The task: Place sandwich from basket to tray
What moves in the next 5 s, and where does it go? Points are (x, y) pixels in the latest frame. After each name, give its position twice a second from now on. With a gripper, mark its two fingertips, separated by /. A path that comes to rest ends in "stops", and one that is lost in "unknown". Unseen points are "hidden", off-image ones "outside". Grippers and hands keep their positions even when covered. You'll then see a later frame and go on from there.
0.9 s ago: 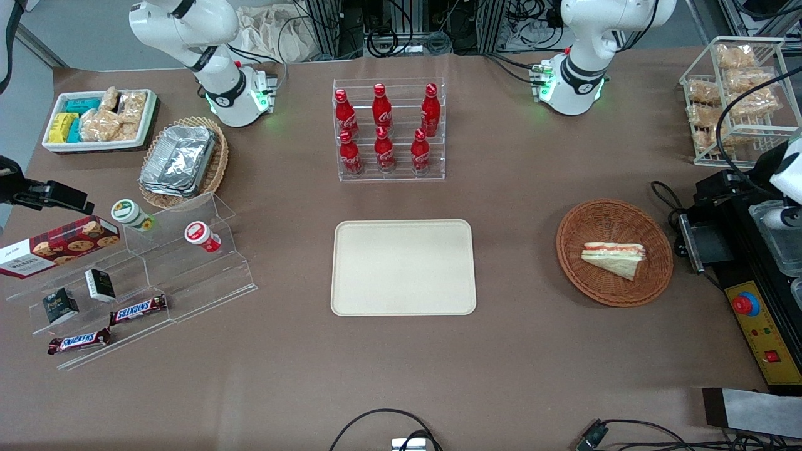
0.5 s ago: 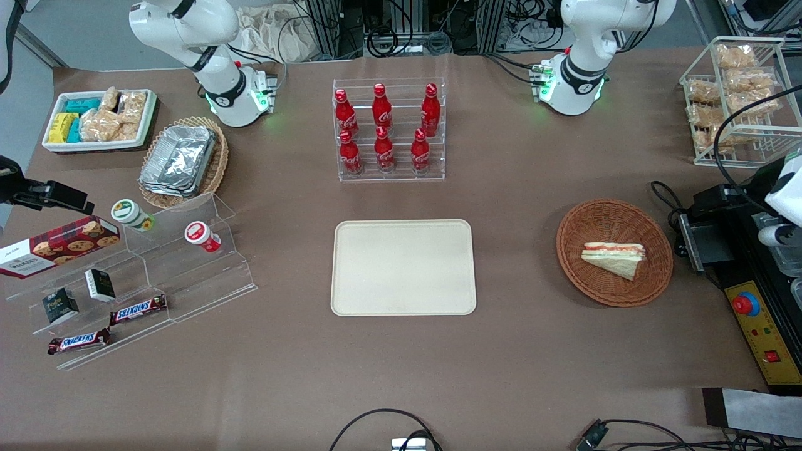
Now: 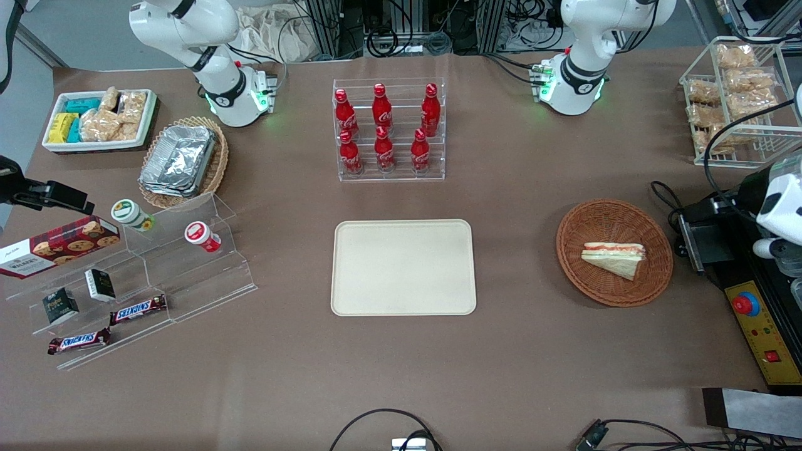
wrapped triangular sandwich: (615, 258) (615, 258) (615, 258) (615, 258) (615, 258) (615, 258) (616, 258) (622, 257) (628, 257) (577, 268) (517, 272)
gripper: (687, 216)/(733, 206) (666, 241)/(696, 218) (642, 254)/(663, 228) (631, 257)/(649, 230) (631, 257)/(650, 230) (638, 259)/(658, 231) (620, 268)/(639, 241) (618, 263)/(628, 247) (635, 263)/(640, 254) (649, 263)/(655, 257) (506, 286)/(514, 284)

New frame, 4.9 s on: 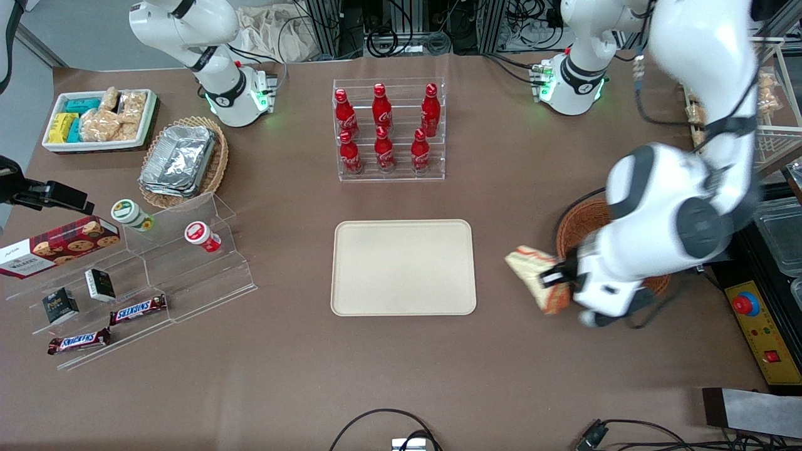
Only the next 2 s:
wrapped triangular sandwich: (539, 277) (454, 257) stops
gripper: (539, 280)/(547, 277) (453, 276)/(461, 275) (448, 257)/(457, 257) (439, 259)/(471, 258) (499, 252)/(540, 244)

